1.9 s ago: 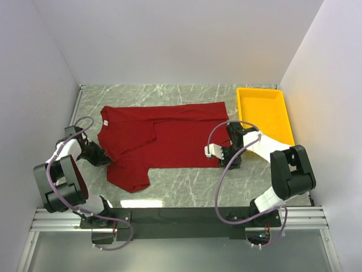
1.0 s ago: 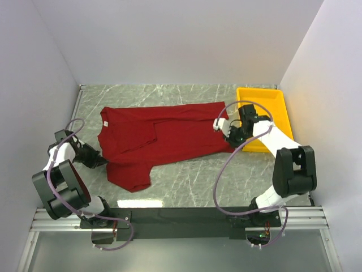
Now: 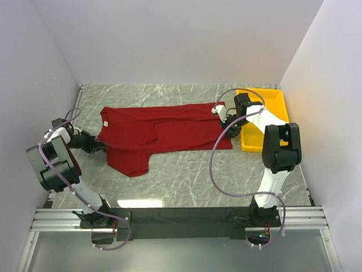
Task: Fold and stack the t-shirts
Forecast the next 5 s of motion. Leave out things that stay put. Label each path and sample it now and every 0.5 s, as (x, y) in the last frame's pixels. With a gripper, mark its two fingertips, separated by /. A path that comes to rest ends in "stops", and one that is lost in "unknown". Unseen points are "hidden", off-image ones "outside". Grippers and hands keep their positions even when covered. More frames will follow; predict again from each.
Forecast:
red t-shirt: (159, 132) (159, 131) (159, 129) (159, 129) (159, 129) (159, 129) (159, 129) (159, 128) (161, 127) stops
robot's left gripper: (109, 145)/(109, 145) (107, 138)/(107, 138) (108, 139)/(108, 139) (108, 139)/(108, 139) (104, 135)/(105, 129) (90, 133)/(99, 120) (116, 169)/(125, 154) (122, 165)/(124, 162) (123, 140)/(123, 140) (127, 120)/(127, 120) (126, 113)/(126, 113)
robot's right gripper: (227, 138)/(227, 138) (227, 132)/(227, 132) (226, 133)/(226, 133) (224, 129)/(225, 128) (223, 122)/(226, 120) (216, 122)/(219, 120) (208, 133)/(210, 130) stops

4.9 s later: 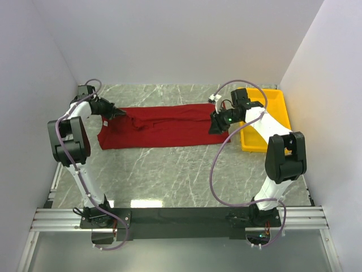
robot's left gripper: (126, 112)/(126, 112) (125, 112)/(126, 109) (110, 101)/(114, 95) (77, 124)/(88, 109) (86, 134)/(96, 120) (89, 139)/(99, 124) (90, 140)/(100, 125) (91, 141)/(101, 126) (92, 141)/(102, 126) (94, 142)/(103, 127) (112, 139)/(121, 128)
robot's right gripper: (209, 133)/(211, 130) (209, 133)/(211, 130) (205, 133)/(206, 129) (150, 129)/(151, 120) (139, 131)/(142, 121) (136, 130)/(138, 121) (138, 132)/(139, 122) (138, 128)/(138, 127) (138, 120)/(138, 120) (143, 115)/(145, 110) (163, 117)/(166, 111)

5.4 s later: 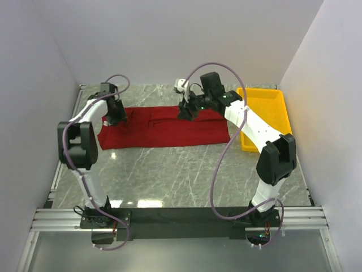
robot's left gripper: (119, 125)/(126, 122) (120, 124)/(128, 124) (121, 124)/(129, 125) (122, 124)/(129, 125) (125, 124)/(125, 124) (124, 118)/(124, 118) (119, 109)/(120, 109) (111, 112)/(121, 112) (100, 136)/(112, 130) (105, 142)/(113, 137) (106, 141)/(113, 137)
robot's right gripper: (177, 117)/(179, 111) (190, 128)/(192, 123) (190, 128)/(192, 123) (190, 128)/(192, 123) (190, 129)/(192, 123) (190, 129)/(192, 124) (190, 129)/(192, 124) (190, 129)/(192, 124) (193, 130)/(196, 125) (198, 133)/(202, 128) (206, 132)/(210, 129)

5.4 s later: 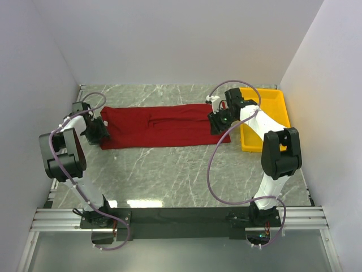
red t-shirt: (163, 126) (163, 126) (163, 126) (160, 128) (155, 131) (154, 131) (154, 131) (153, 130) (151, 127) (149, 124) (148, 123)
robot's left gripper: (101, 143)/(110, 138) (102, 142)/(110, 138) (108, 142)/(108, 142) (99, 146)/(99, 146) (94, 153)/(95, 153) (80, 132)/(89, 124) (97, 122)/(102, 116) (96, 122)/(100, 117) (98, 116)/(98, 116) (99, 100)/(100, 99) (83, 93)/(90, 85)
robot's right gripper: (211, 134)/(215, 131) (213, 133)/(217, 130) (213, 133)/(217, 130) (215, 132)/(219, 129) (216, 128)/(220, 124) (210, 113)/(214, 109) (209, 123)/(213, 120) (209, 123)/(212, 120) (209, 123)/(213, 119) (209, 121)/(212, 118) (190, 153)/(189, 145)

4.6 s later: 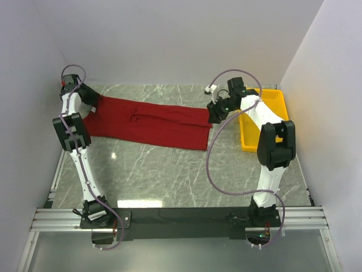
red t-shirt: (148, 123) (148, 123) (148, 123) (150, 125) (156, 133) (164, 148) (165, 148) (165, 148) (165, 148) (165, 148) (171, 141)
robot's left gripper: (98, 100)/(101, 96) (74, 92)/(85, 81) (64, 119)/(78, 104) (76, 128)/(89, 114) (91, 145)/(102, 131) (100, 154)/(108, 139) (102, 156)/(110, 141) (104, 157)/(111, 142) stops
robot's right gripper: (208, 123)/(211, 118) (190, 157)/(189, 149) (192, 151)/(192, 143) (193, 150)/(193, 146) (198, 169)/(198, 169) (194, 176)/(191, 167) (171, 127)/(176, 123) (171, 125)/(177, 123) (171, 128)/(176, 127) (173, 128)/(173, 128) (183, 120)/(183, 120)

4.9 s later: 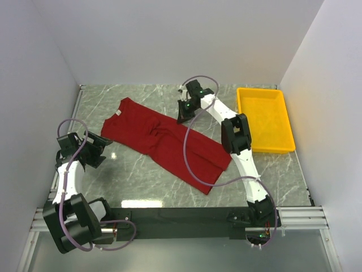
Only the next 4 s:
red t-shirt: (167, 143) (179, 135) (179, 135) (179, 135) (169, 134) (166, 133) stops
robot's left gripper: (105, 156)/(111, 141) (111, 155)/(116, 141) (125, 141)/(129, 131) (123, 125)/(123, 125) (111, 112)/(111, 112) (100, 112)/(106, 104) (137, 135)/(144, 126) (173, 172)/(178, 161) (182, 188)/(188, 178)
robot's right gripper: (178, 123)/(178, 123) (191, 115)/(195, 116) (194, 109)/(202, 108) (198, 112)/(206, 110) (202, 117)/(210, 114) (208, 134)/(212, 125) (219, 145)/(217, 133) (225, 148)/(225, 137) (226, 150)/(227, 138)

